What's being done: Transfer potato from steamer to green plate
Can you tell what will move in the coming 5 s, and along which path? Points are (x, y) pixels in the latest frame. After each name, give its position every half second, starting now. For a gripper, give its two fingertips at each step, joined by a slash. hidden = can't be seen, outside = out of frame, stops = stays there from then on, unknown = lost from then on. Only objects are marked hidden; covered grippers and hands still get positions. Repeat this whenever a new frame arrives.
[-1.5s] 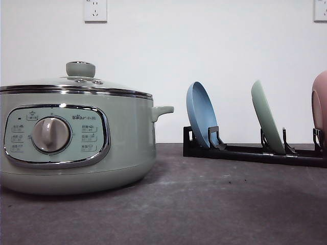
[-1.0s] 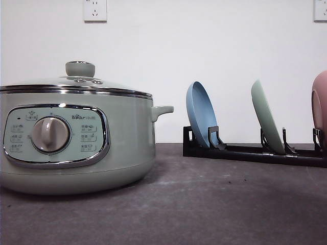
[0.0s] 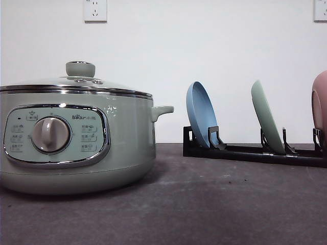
green plate: (268, 117) (268, 117) (268, 117) (268, 117) (268, 117) (268, 117) (268, 117) (268, 117) (268, 117) (266, 108) (265, 56)
right gripper: outside outside outside outside outside (254, 33)/(284, 46) (249, 65)/(276, 74) (250, 88)/(268, 93) (251, 90)/(258, 91) (250, 81)/(255, 82) (245, 26)/(250, 27)

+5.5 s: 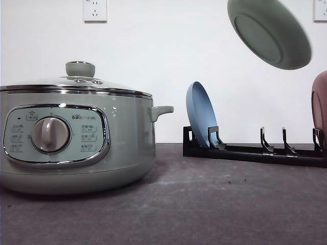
green plate: (269, 29) (272, 48) (267, 100) (262, 152) (258, 201) stops
left gripper: outside outside outside outside outside outside outside outside outside (41, 21)/(77, 2) (62, 57)/(97, 48)
right gripper: outside (240, 23)/(244, 18) (232, 92)/(238, 79) (224, 160)/(233, 140) (217, 224)/(227, 197) outside outside outside outside outside outside

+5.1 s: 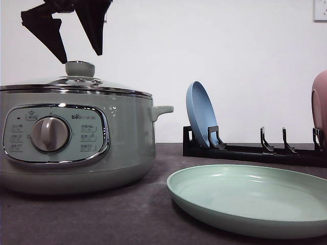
glass steamer lid: (76, 83) (76, 83) (76, 83) (76, 83) (76, 82) (59, 66) (13, 24) (3, 24) (0, 24) stops
left gripper: (65, 63)/(100, 55) (68, 71)/(102, 64) (68, 71)/(98, 66) (69, 74)/(97, 69) (69, 74)/(93, 69) (52, 55)/(74, 52) (5, 5)/(27, 2) outside outside outside outside
right gripper: outside outside outside outside outside outside outside outside (129, 0)/(163, 1) (93, 33)/(127, 48) (75, 66)/(110, 83)

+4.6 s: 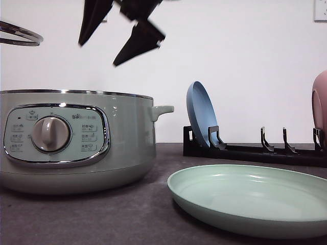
glass steamer lid: (0, 24) (0, 24) (0, 24) (0, 24) (0, 24) (0, 24) (0, 23) (0, 21) (2, 19) (10, 18) (17, 17)
orange-brown potato: hidden hidden hidden hidden hidden hidden (136, 2) (201, 9) (257, 37) (270, 139) (267, 177)
right gripper: (80, 45)/(114, 65) (73, 74)/(108, 90) (65, 102)/(102, 114) (62, 117)/(99, 126) (76, 78)/(111, 85) (90, 40)/(123, 45) outside outside (235, 36)/(278, 36) (244, 137)/(291, 138) (240, 176)/(286, 175)

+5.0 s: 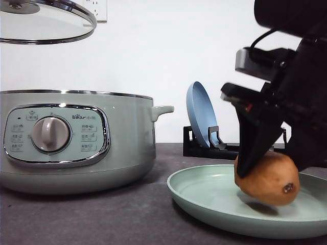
glass steamer lid: (17, 17) (27, 16) (47, 30) (64, 50) (69, 64) (74, 78) (73, 80) (75, 82) stops
orange-brown potato: (267, 177) (265, 184) (265, 186) stops
left gripper: outside outside outside (53, 33)/(76, 29) (61, 50)/(84, 47) (69, 67)/(91, 64) (68, 69)/(90, 66) (67, 73)/(91, 70) (64, 70)/(91, 66) (62, 17)/(89, 6) outside
right gripper: (240, 176)/(286, 175) (228, 157)/(281, 162) (226, 73)/(275, 84) (231, 4)/(275, 15) (237, 2)/(281, 8) (243, 0)/(287, 1) (243, 0)/(287, 1) (243, 0)/(287, 1) (242, 0)/(286, 1) (228, 0)/(270, 3) (225, 0)/(265, 9)

